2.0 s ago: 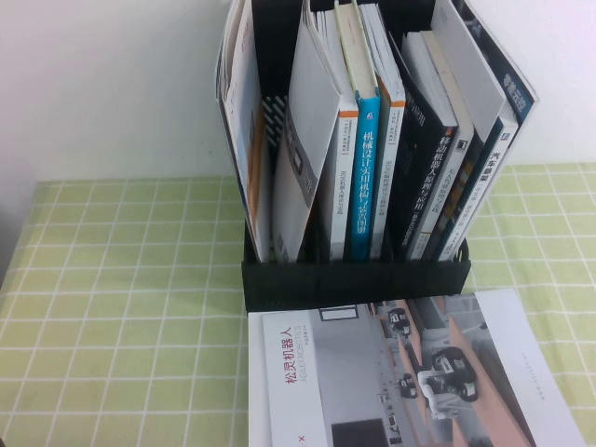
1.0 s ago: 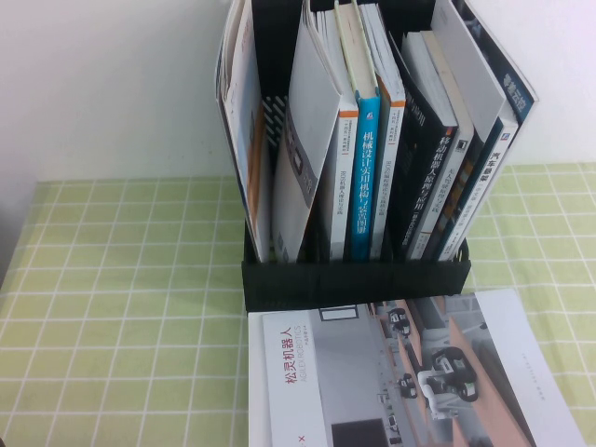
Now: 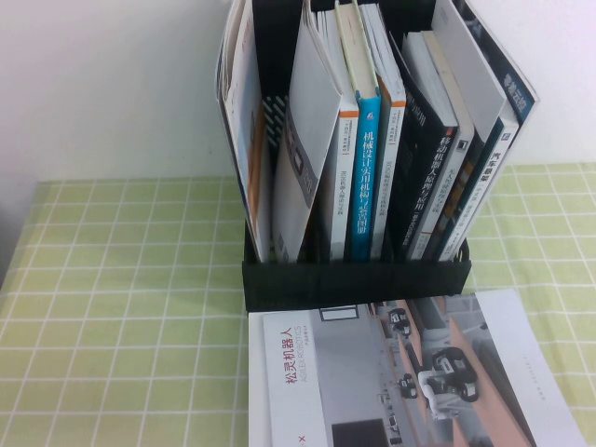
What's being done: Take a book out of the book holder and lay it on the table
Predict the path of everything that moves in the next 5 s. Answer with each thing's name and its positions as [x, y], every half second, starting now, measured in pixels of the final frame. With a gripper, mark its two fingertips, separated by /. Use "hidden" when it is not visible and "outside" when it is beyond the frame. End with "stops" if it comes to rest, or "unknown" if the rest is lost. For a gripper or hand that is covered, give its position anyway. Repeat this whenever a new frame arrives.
robot's left gripper: outside outside outside outside outside outside [123, 242]/[123, 242] [199, 139]/[199, 139] [251, 112]/[251, 112] [289, 128]/[289, 128] [284, 133]/[284, 133]
robot's right gripper: outside outside outside outside outside [575, 394]/[575, 394] [509, 292]/[509, 292] [411, 175]/[413, 174] [294, 185]/[302, 181] [295, 184]/[328, 174] [281, 180]/[308, 171]

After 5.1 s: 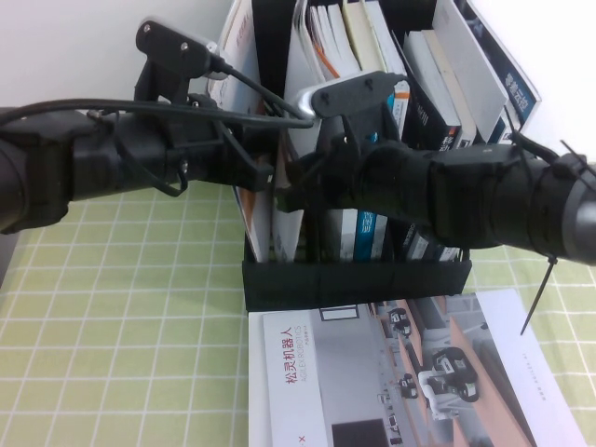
white brochure with desert car cover: [299, 133] [322, 97] [356, 112] [418, 206] [436, 274] [397, 306] [410, 344] [424, 382] stops
robot's left gripper: [283, 134]/[283, 134] [262, 131]/[262, 131] [249, 137]/[249, 137] [219, 150]/[219, 150] [177, 319]/[177, 319] [124, 353]/[124, 353] [130, 374]/[130, 374] [121, 365]/[121, 365] [39, 352]/[39, 352] [32, 433]/[32, 433] [33, 413]/[33, 413]
robot's right gripper: [288, 169]/[302, 164] [308, 96]/[309, 95] outside [433, 266]/[434, 263] [422, 203]/[422, 201] [370, 354]/[369, 352] [358, 433]/[357, 416] outside/[333, 409] [388, 411]/[387, 404] [550, 392]/[550, 392] outside

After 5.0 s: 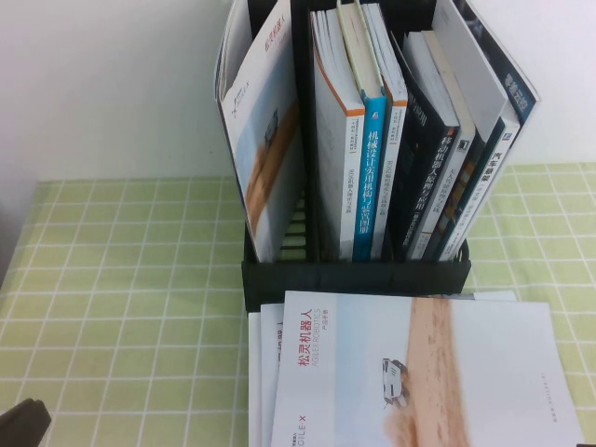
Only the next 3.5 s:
robot's left gripper: [33, 413]/[33, 413] [33, 412]/[33, 412] [15, 427]/[15, 427] outside stops

